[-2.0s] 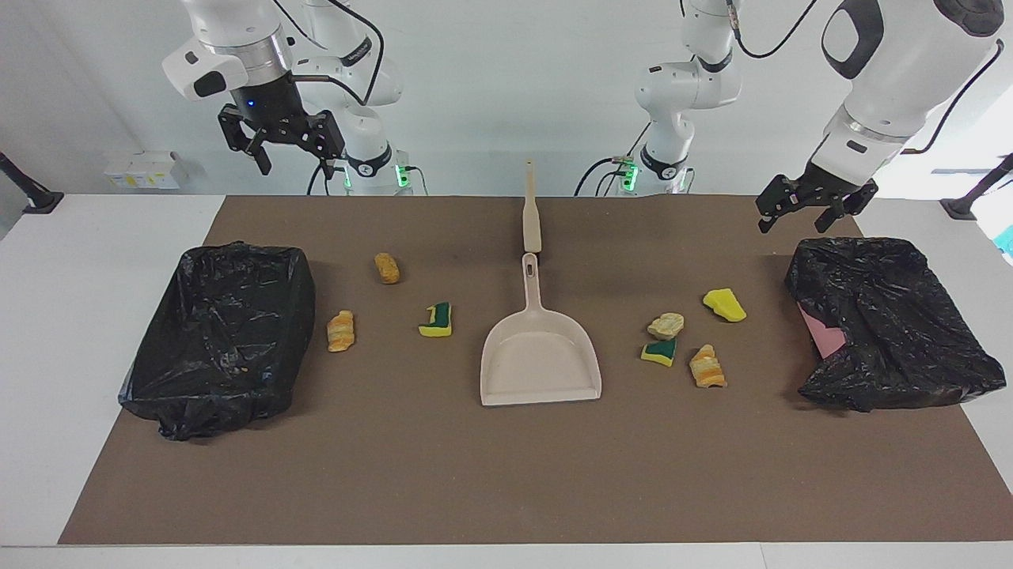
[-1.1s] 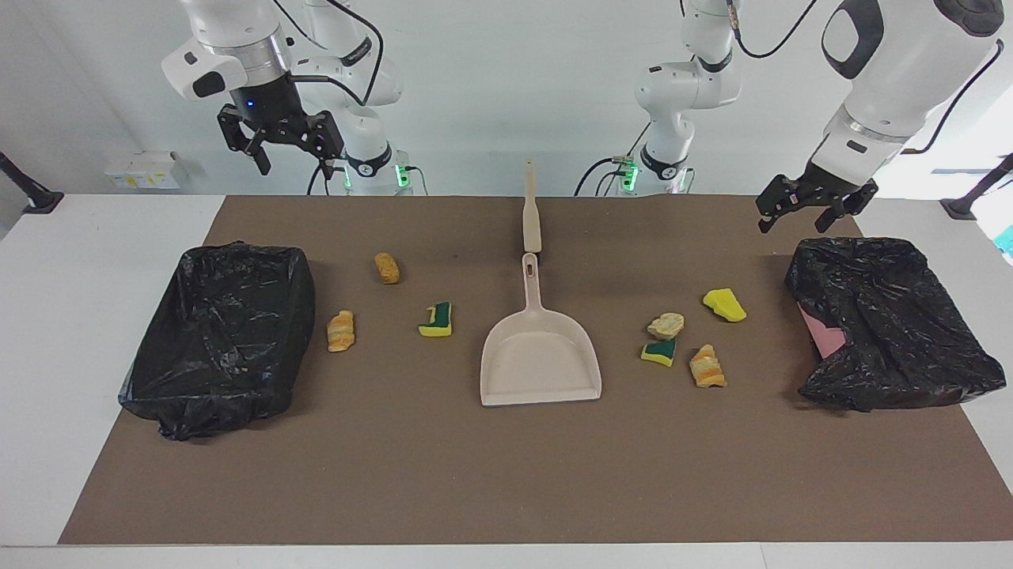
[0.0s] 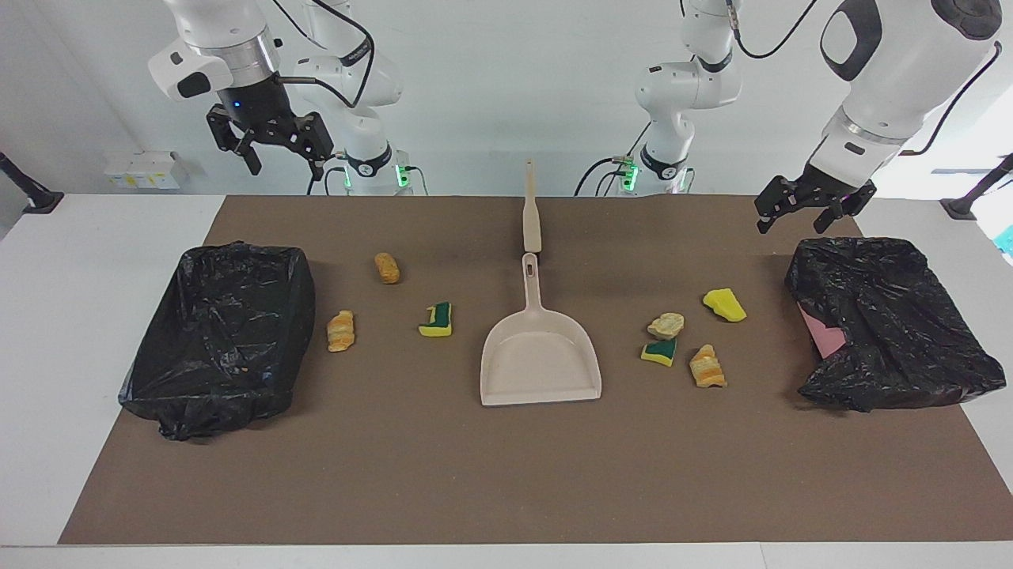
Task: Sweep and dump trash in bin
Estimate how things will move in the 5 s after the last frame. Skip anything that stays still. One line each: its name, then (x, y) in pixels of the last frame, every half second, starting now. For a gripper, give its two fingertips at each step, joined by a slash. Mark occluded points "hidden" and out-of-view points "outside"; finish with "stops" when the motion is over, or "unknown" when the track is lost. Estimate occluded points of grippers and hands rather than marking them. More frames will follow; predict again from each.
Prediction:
beige hand brush: (532, 213) (532, 213) (532, 213) (532, 213) (532, 213) hidden hidden hidden (573, 228) (633, 252) (689, 264)
robot's left gripper: (764, 230)/(816, 229) (740, 240)/(791, 241) (675, 258)/(723, 264) (584, 259)/(626, 266) (553, 214)/(591, 222) (513, 188)/(548, 195) (514, 190)/(542, 196) (529, 198)/(538, 200) (561, 206)/(571, 205) (617, 230)/(628, 228) (665, 234)/(677, 231)
robot's right gripper: (260, 171)/(317, 177) (262, 171)/(320, 176) (292, 198)/(349, 201) (410, 258)/(462, 256) (475, 275)/(522, 271) (516, 292)/(558, 285) (513, 301)/(552, 295) (516, 296)/(552, 292) (525, 295)/(541, 294) (521, 300)/(535, 298) (482, 313)/(494, 305)

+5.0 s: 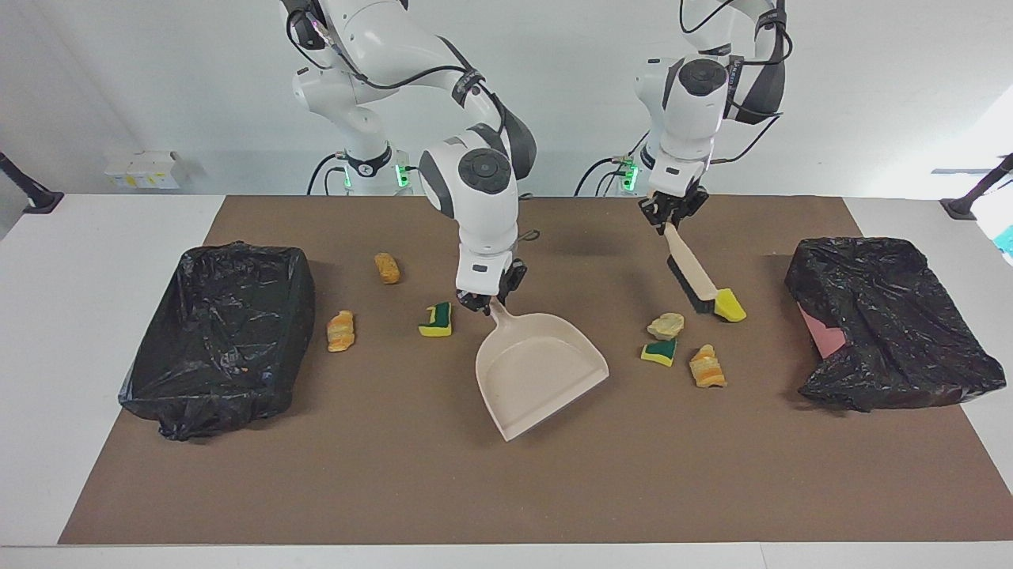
beige dustpan: (535, 365) (522, 349) (526, 351) (534, 344) stops
beige hand brush: (685, 264) (739, 262) (744, 264) (713, 296) (697, 321) (716, 328) (656, 331) (586, 315) (595, 302) (628, 290) (605, 272)
yellow sponge piece: (723, 303) (723, 303) (723, 303) (690, 322) (671, 337) (687, 341) (627, 339) (559, 318) (546, 314) stops
pale bread piece: (666, 326) (666, 326) (666, 326) (653, 332) (644, 337) (644, 337) (612, 323) hidden hidden (571, 305) (569, 305)
green and yellow sponge piece: (658, 352) (658, 352) (658, 352) (649, 361) (643, 367) (643, 367) (600, 368) (537, 361) (524, 359) stops
striped croissant piece: (707, 367) (707, 367) (707, 367) (700, 374) (695, 378) (695, 378) (636, 367) (557, 340) (541, 335) stops
robot's left gripper: (662, 233)/(673, 231) (707, 238)/(717, 233) (712, 242)/(721, 237) (688, 277)/(697, 274) (670, 292)/(680, 290) (698, 299)/(709, 297) (646, 306)/(657, 305) (571, 282)/(582, 284) (579, 285)/(589, 284) (611, 267)/(621, 265) (583, 244)/(593, 242)
robot's right gripper: (485, 312)/(497, 305) (458, 323)/(464, 311) (462, 344)/(464, 331) (476, 339)/(477, 326) stops

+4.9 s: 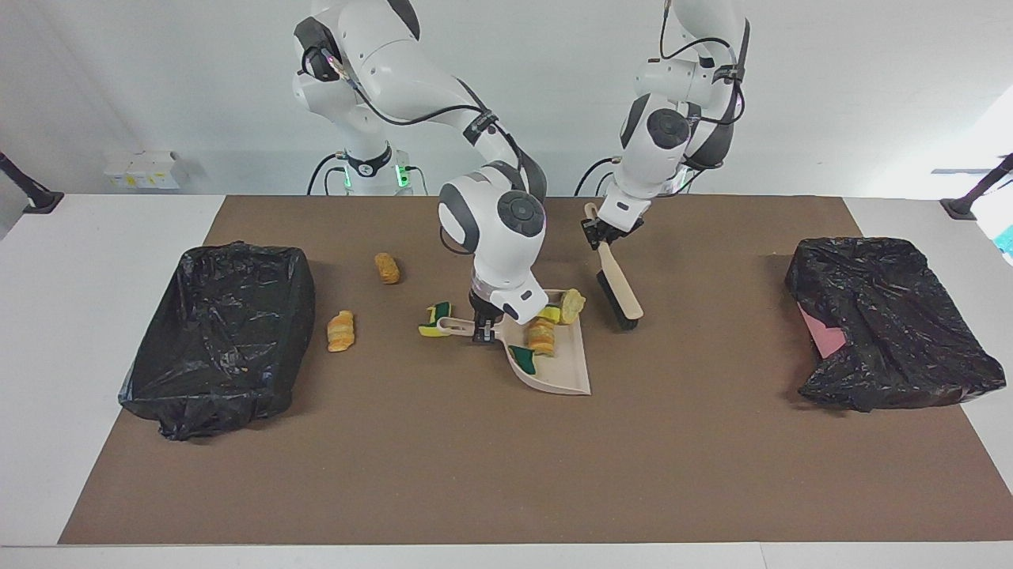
beige dustpan: (540, 340) (540, 340) (535, 343) (535, 345) (518, 346) (448, 333) (303, 311) (213, 301) (193, 309) (185, 310) (190, 298)
beige hand brush: (614, 273) (573, 267) (573, 281) (590, 278) (586, 265) (556, 245) stops
yellow sponge piece: (546, 315) (541, 316) (535, 321) (535, 320) (517, 319) (444, 306) (306, 281) (218, 271) (198, 278) (196, 279) (212, 271)
pale bread piece: (571, 305) (562, 307) (557, 317) (562, 318) (550, 316) (484, 300) (345, 273) (261, 263) (241, 276) (238, 282) (250, 277)
green and yellow sponge piece: (524, 360) (524, 362) (519, 367) (520, 368) (503, 370) (432, 360) (294, 341) (203, 326) (180, 333) (191, 334) (236, 326)
striped croissant piece: (541, 337) (540, 338) (535, 341) (536, 342) (520, 343) (454, 330) (317, 306) (228, 295) (206, 303) (211, 307) (242, 301)
robot's left gripper: (593, 249)/(604, 247) (556, 241)/(567, 240) (553, 256)/(563, 256) (574, 257)/(583, 255) (566, 241)/(576, 239) (536, 217)/(546, 216) (536, 224)/(553, 222) (576, 257)/(612, 251) (659, 273)/(700, 270) (722, 261)/(771, 261) (743, 231)/(796, 234)
robot's right gripper: (477, 340)/(477, 327) (477, 341)/(477, 328) (472, 343)/(472, 330) (472, 345)/(472, 332) (461, 350)/(461, 337) (374, 340)/(375, 325) (231, 326)/(233, 311) (135, 307)/(139, 293) (94, 315)/(97, 300) (107, 296)/(111, 282) (115, 277)/(116, 264)

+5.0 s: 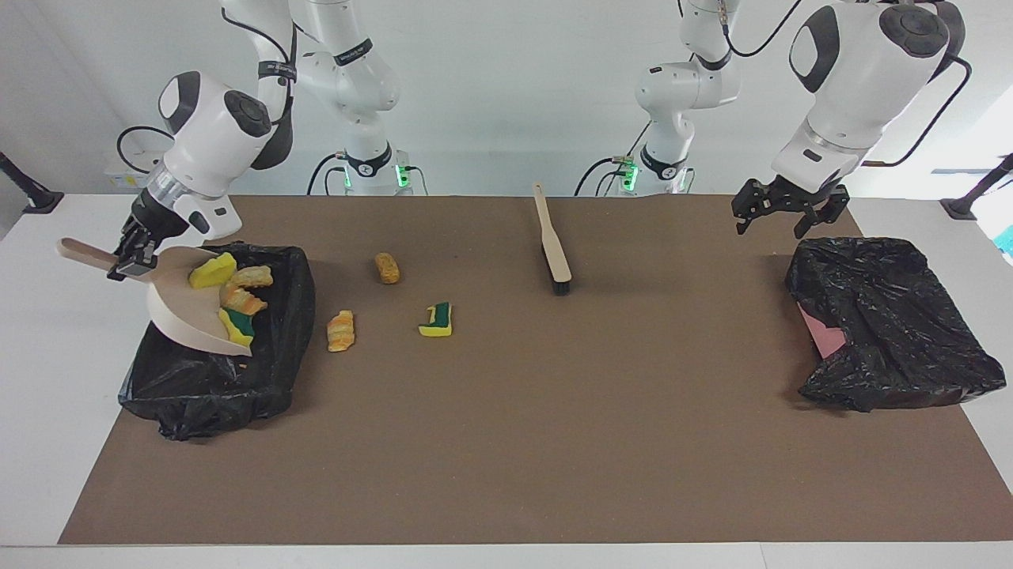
beige dustpan: (190, 297) (168, 282) (164, 270) (149, 258) (160, 260) (247, 289) (370, 331) (463, 369) (531, 380) (566, 389) (566, 390)
yellow sponge piece: (212, 270) (199, 255) (205, 245) (220, 259) (228, 267) hidden (228, 267) stops
robot's right gripper: (113, 276)/(114, 263) (74, 243)/(77, 230) (104, 219)/(111, 206) (101, 202)/(108, 190) (69, 185)/(78, 172) (164, 231)/(176, 219) (318, 265)/(331, 258) (424, 291)/(441, 288) (500, 307)/(516, 305) (546, 322)/(561, 321) (553, 323)/(568, 323)

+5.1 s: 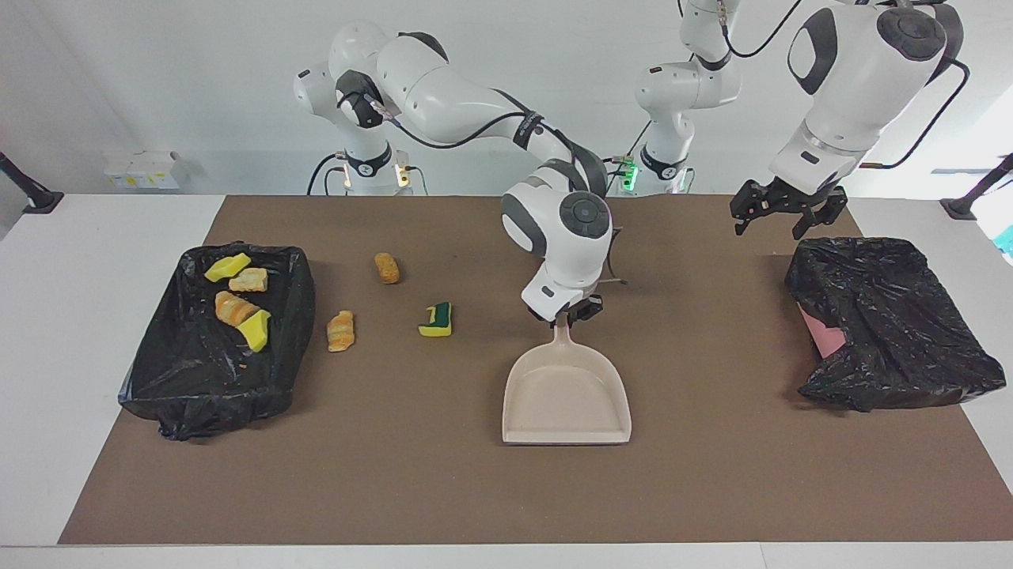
beige dustpan: (565, 390) (564, 392) (564, 392) (564, 392) (564, 392) (564, 392) (563, 392) (561, 393) (585, 403) (623, 403) (639, 374)
beige hand brush: hidden hidden (552, 247) (552, 247) (552, 247) (552, 247) (552, 247) (551, 247) (532, 231) (454, 223) (379, 229)
robot's left gripper: (741, 232)/(795, 235) (742, 233)/(796, 236) (741, 239)/(795, 243) (686, 264)/(738, 270) (608, 306)/(656, 312) (556, 316)/(601, 321) (546, 320)/(580, 324) (542, 317)/(573, 320) (568, 327)/(583, 328) (629, 322)/(645, 324) (677, 300)/(692, 308)
robot's right gripper: (553, 325)/(567, 325) (551, 328)/(569, 328) (547, 281)/(587, 279) (541, 219)/(577, 214) (528, 214)/(559, 209) (530, 204)/(558, 199) (528, 208)/(555, 202) (536, 208)/(546, 206) (524, 199)/(534, 197) (450, 172)/(461, 173) (394, 181)/(404, 185)

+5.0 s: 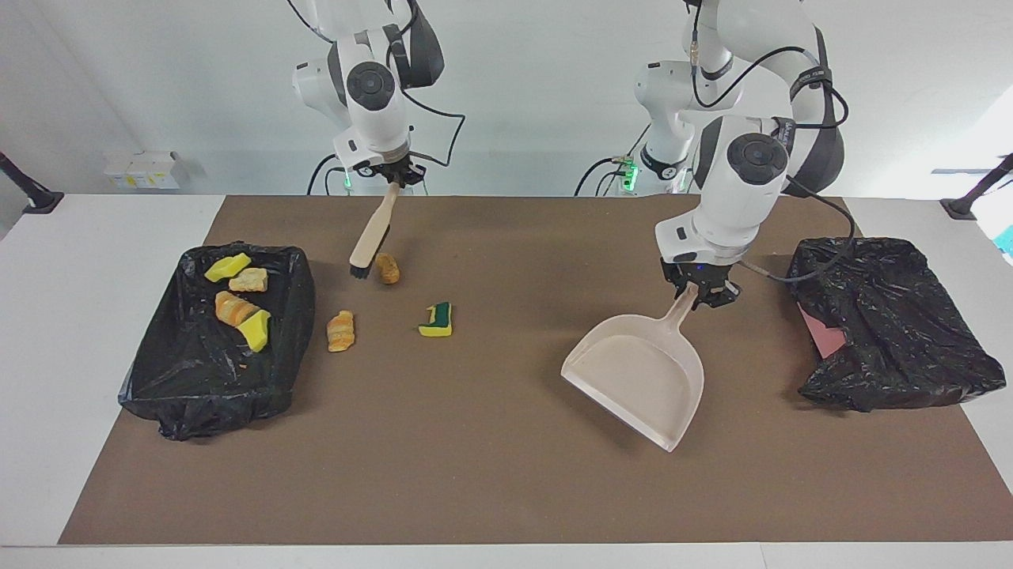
beige dustpan: (639, 371) (624, 329) (590, 310) (559, 308) (539, 310) stops
beige hand brush: (375, 229) (372, 237) (394, 264) (440, 289) (488, 285) (463, 286) (370, 312) (329, 318) (338, 318) (421, 315) (462, 305)
brown oval nugget: (386, 267) (386, 267) (413, 285) (465, 301) (518, 306) (550, 301) stops
green and yellow sponge piece: (437, 319) (437, 319) (441, 321) (472, 331) (531, 331) (547, 335) stops
small golden croissant: (340, 330) (340, 330) (340, 330) (340, 330) (340, 330) (340, 330) (340, 330) (340, 330) (348, 330) (427, 321) (470, 313)
robot's left gripper: (680, 298)/(695, 307) (689, 285)/(698, 296) (654, 276)/(660, 288) (612, 274)/(617, 286) (601, 283)/(606, 294) stops
robot's right gripper: (393, 181)/(403, 185) (391, 194)/(401, 198) (410, 229)/(420, 232) (449, 263)/(460, 264) (487, 242)/(498, 241) (460, 241)/(471, 240) (368, 261)/(381, 262) (329, 267)/(341, 270) (335, 272)/(346, 274) (413, 270)/(424, 270) (474, 250)/(485, 249)

